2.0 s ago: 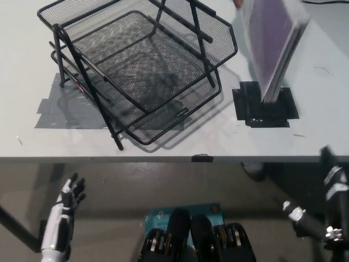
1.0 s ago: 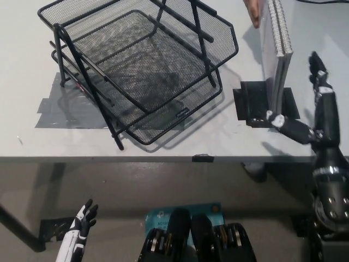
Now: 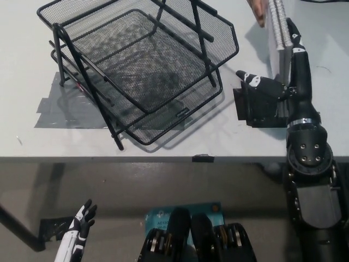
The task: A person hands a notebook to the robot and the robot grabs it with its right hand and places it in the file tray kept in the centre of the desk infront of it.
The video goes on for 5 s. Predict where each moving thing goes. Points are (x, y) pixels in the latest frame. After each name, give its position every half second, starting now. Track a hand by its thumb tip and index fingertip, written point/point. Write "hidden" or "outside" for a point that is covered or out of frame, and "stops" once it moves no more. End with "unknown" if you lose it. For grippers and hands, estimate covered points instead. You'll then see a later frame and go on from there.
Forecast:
spiral notebook with purple cover and brown back: (280, 44) (271, 47) (278, 50) (311, 40) (337, 23) (331, 7) (277, 2) (211, 1) (176, 3) (148, 13) (145, 23)
right robot hand: (237, 73)/(288, 19) (247, 65)/(285, 38) (261, 60)/(296, 38) (303, 37)/(330, 25) (337, 16)/(347, 8) (340, 0)/(342, 0) (264, 0)/(280, 0) (186, 0)/(198, 0) (173, 2)/(177, 0) (163, 19)/(161, 0) (161, 30)/(159, 0)
human hand: (262, 26)/(273, 10) (250, 29)/(263, 11) (240, 32)/(254, 11) outside outside outside outside outside outside outside outside

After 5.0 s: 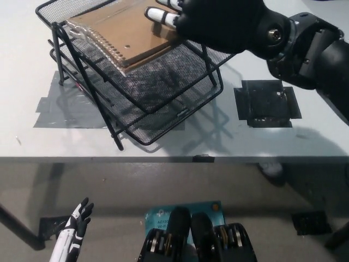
spiral notebook with purple cover and brown back: (145, 23) (168, 19) (168, 26) (153, 33) (140, 24) (145, 16) (150, 22) (142, 34) (143, 38) (148, 35) (154, 34)
black mesh file tray tier: (139, 38) (139, 38) (139, 38) (139, 38) (139, 38) (139, 38) (130, 29) (125, 26) (123, 26) (128, 26) (129, 27)
left robot hand: (80, 212)/(87, 198) (80, 211)/(87, 197) (80, 211)/(87, 196) (81, 210)/(88, 196) (82, 209)/(90, 196) (83, 208)/(90, 194) (83, 207)/(91, 192) (83, 204)/(93, 189) (83, 206)/(93, 191) (83, 204)/(94, 189) (83, 195)/(96, 179)
right robot hand: (161, 30)/(159, 0) (185, 25)/(185, 0) (183, 33)/(184, 0) (167, 39)/(167, 0) (154, 30)/(151, 0) (155, 24)/(151, 0) (156, 38)/(154, 0) (152, 54)/(154, 2) (152, 64)/(139, 2) (162, 71)/(159, 0) (185, 74)/(181, 2)

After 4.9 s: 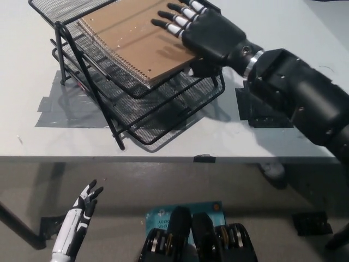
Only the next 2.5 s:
spiral notebook with purple cover and brown back: (154, 33) (154, 37) (161, 44) stops
left robot hand: (83, 196)/(95, 181) (83, 187)/(97, 170) (83, 183)/(97, 166) (83, 184)/(96, 167) (82, 187)/(94, 171) (81, 195)/(92, 179)
right robot hand: (180, 72)/(176, 0) (206, 83)/(202, 12) (222, 99)/(218, 33) (250, 159)/(246, 90) (243, 232)/(259, 154) (253, 234)/(288, 185)

